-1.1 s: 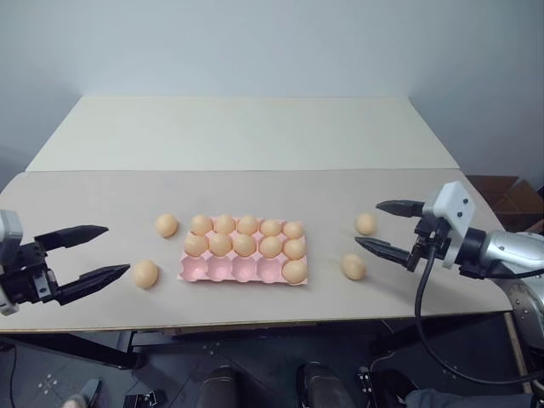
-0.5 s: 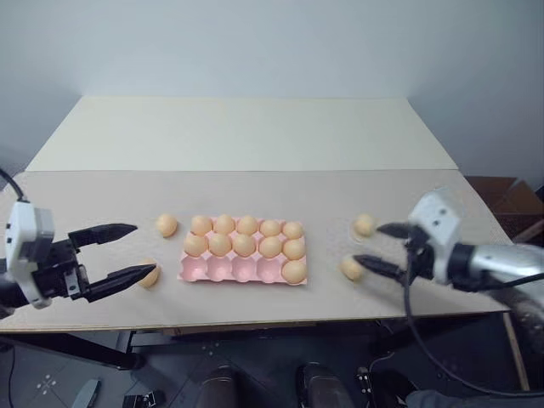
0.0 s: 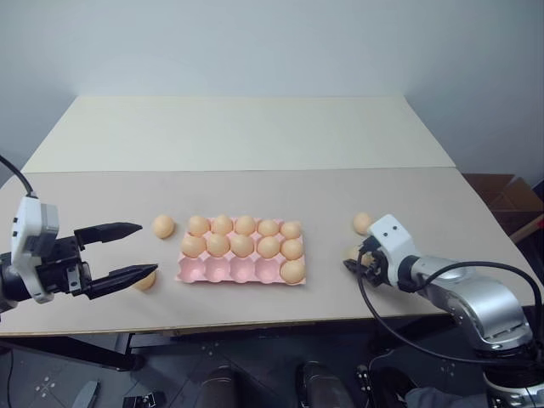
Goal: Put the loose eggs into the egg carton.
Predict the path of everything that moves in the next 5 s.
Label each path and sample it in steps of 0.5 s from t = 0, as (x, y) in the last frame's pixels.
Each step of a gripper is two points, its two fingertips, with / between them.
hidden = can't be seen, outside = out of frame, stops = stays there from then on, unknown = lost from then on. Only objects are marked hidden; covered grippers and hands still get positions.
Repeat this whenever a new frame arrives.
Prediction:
beige egg: (360, 258) (315, 231) (273, 256) (267, 268) (265, 268) (266, 269) (266, 268) (267, 268) hidden (263, 265) (264, 265)
beige egg: (364, 224) hidden (361, 223) hidden (361, 222) (364, 220) (324, 223) (257, 243) (238, 262) stops
left gripper: (143, 227)/(159, 265) (138, 232)/(154, 270) (134, 232)/(152, 269) (136, 228)/(154, 265) (135, 230)/(151, 267) (140, 223)/(156, 261) (143, 222)/(158, 260) (151, 221)/(162, 260) (142, 228)/(153, 267) (106, 240)/(125, 272) (110, 256)/(135, 276)
right gripper: (360, 247)/(343, 262) (315, 221)/(300, 237) (283, 237)/(266, 259) (327, 223)/(303, 250) (383, 225)/(358, 251) (365, 206)/(346, 223) (328, 213)/(310, 226) (261, 232)/(243, 249) (267, 248)/(250, 271) (338, 240)/(322, 270) (364, 228)/(347, 261)

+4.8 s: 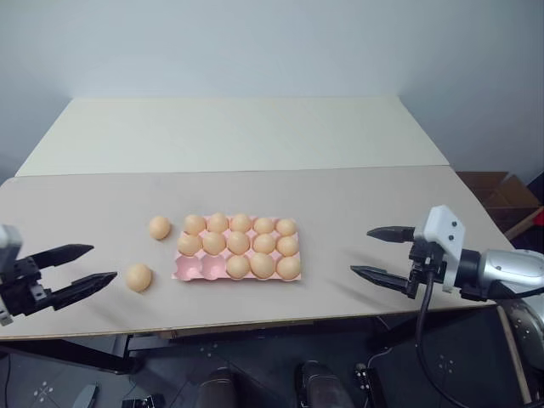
beige egg: (139, 277) (143, 275) (141, 259) (213, 246) (213, 258) stops
beige egg: (160, 227) (163, 226) (165, 225) hidden (161, 227) (167, 225) (169, 224) (164, 225) (155, 223) (167, 235) (184, 254)
left gripper: (94, 247)/(118, 273) (133, 269)/(162, 280) (139, 250)/(161, 263) (216, 234)/(226, 256) (192, 219)/(203, 249) (111, 240)/(135, 269) (113, 225)/(145, 240) (147, 215)/(174, 220) (149, 214)/(171, 221) (174, 225)/(185, 239) (173, 217)/(184, 242)
right gripper: (366, 234)/(349, 267) (362, 218)/(344, 253) (361, 217)/(342, 252) (359, 216)/(338, 250) (356, 216)/(335, 250) (355, 217)/(336, 251) (354, 216)/(337, 250) (356, 212)/(337, 248) (358, 208)/(337, 244) stops

